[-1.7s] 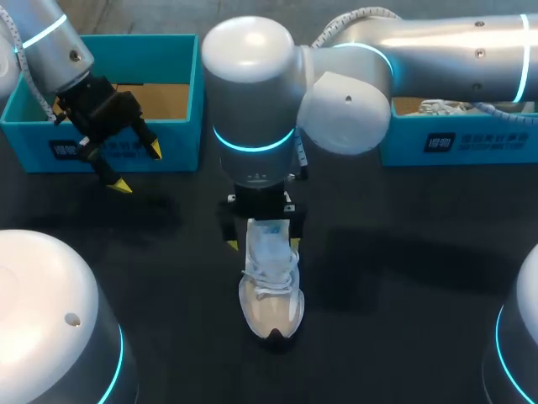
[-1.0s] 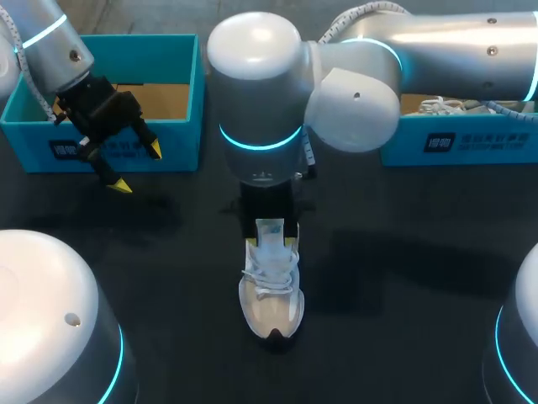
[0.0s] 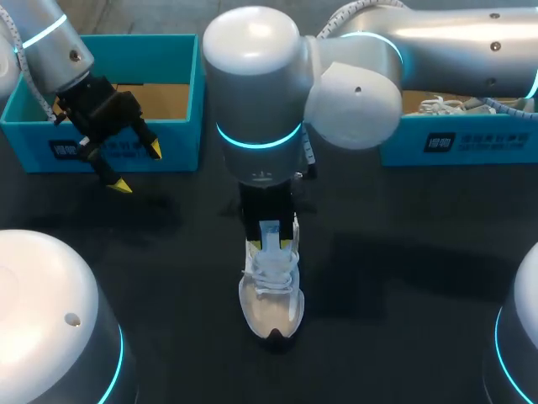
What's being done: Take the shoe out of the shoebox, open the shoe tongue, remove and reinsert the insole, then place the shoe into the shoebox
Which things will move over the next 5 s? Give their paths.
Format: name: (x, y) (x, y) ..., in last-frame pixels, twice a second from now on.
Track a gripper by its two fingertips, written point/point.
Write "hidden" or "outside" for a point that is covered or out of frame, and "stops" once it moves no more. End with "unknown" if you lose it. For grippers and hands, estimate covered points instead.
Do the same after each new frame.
robot's right gripper: (262, 246)/(279, 246) (268, 241)/(279, 240) (272, 240)/(279, 240) (265, 241)/(274, 241) (262, 253)/(272, 253) (265, 252)/(274, 252) (259, 235)/(271, 234) (248, 217)/(276, 212) (247, 211)/(287, 187) (253, 206)/(275, 172) (262, 208)/(275, 171)

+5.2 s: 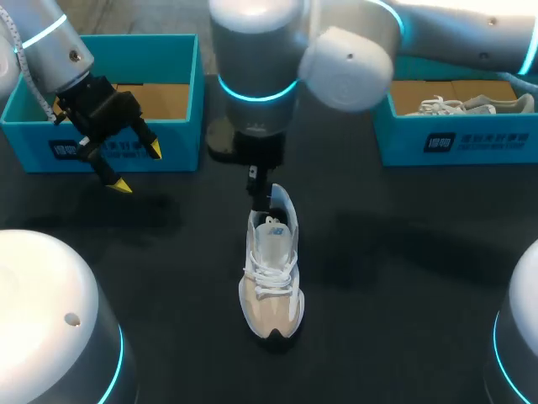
white and beige sneaker: (272, 265) (272, 265) (272, 265) (272, 265) (272, 264) (272, 263) (272, 263) (277, 265) (282, 255) (296, 220) (308, 204)
robot's right gripper: (264, 210)/(270, 170) (262, 202)/(266, 165) (269, 206)/(272, 169) (278, 208)/(281, 173) (280, 214)/(284, 180) (278, 217)/(282, 186) (279, 213)/(281, 198) (280, 212)/(281, 205) (281, 200)/(282, 193) (297, 165)/(298, 157) (308, 139)/(310, 131)

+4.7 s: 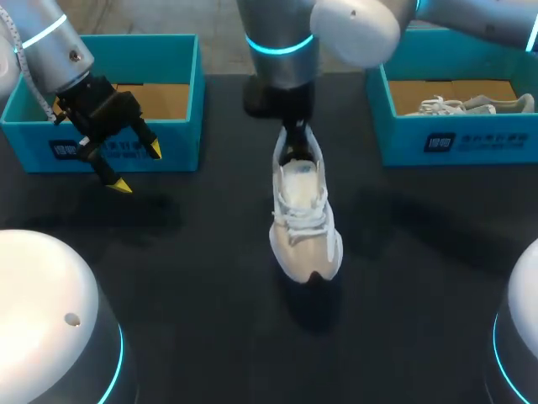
white and beige sneaker: (303, 205) (311, 203) (327, 197) (364, 161) (395, 135) (406, 127) (417, 115) (434, 94) (451, 73) (465, 57) (464, 55)
robot's left gripper: (155, 160)/(129, 190) (155, 160)/(129, 190) (155, 160)/(129, 190) (155, 160)/(129, 190) (155, 160)/(129, 190) (155, 160)/(129, 190) (147, 155)/(133, 186) (123, 157)/(125, 185) (90, 154)/(110, 172) (62, 151)/(91, 163) (57, 151)/(88, 163)
robot's right gripper: (302, 148)/(303, 141) (310, 140)/(312, 132) (320, 140)/(321, 132) (354, 104)/(355, 97) (393, 75)/(393, 68) (394, 74)/(395, 67) (402, 67)/(402, 60) (423, 38)/(423, 31) (439, 25)/(439, 18) (451, 14)/(451, 8) (451, 13)/(451, 7)

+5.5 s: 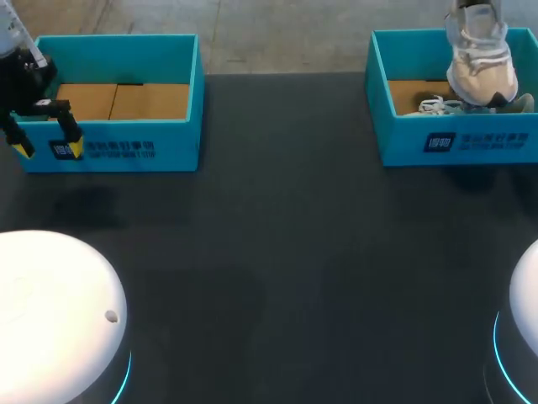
white and beige sneaker: (479, 41) (490, 29) (488, 29) (498, 29) (496, 22) (494, 15) (493, 12) (488, 6) (482, 7) (478, 18) (475, 26)
robot's right gripper: outside outside outside outside outside outside (536, 1)/outside outside outside outside outside

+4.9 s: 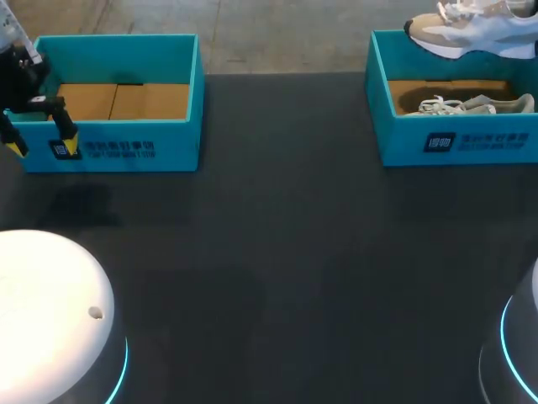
white and beige sneaker: (476, 25) (472, 31) (468, 38) (466, 44) (465, 49) (464, 55) (463, 61) (460, 66) (458, 70) (459, 73) (455, 77)
robot's right gripper: outside (531, 38)/outside (528, 43)/(536, 43) (524, 50)/(532, 51) (523, 53)/(531, 53) (521, 60)/(529, 60) (519, 65)/(526, 66) (514, 71)/(522, 71) (514, 75)/(522, 75) (514, 78)/(521, 78) (508, 82)/(516, 82)

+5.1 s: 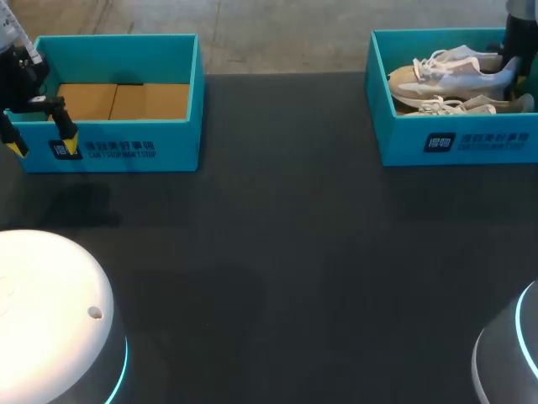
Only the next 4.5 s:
robot's right gripper: (508, 83)/(515, 83) (507, 89)/(515, 89) (507, 90)/(514, 91) (502, 89)/(520, 91) (502, 86)/(520, 87) (490, 82)/(525, 85) (490, 75)/(528, 78) (489, 64)/(528, 66) (488, 55)/(528, 55) (478, 54)/(519, 55)

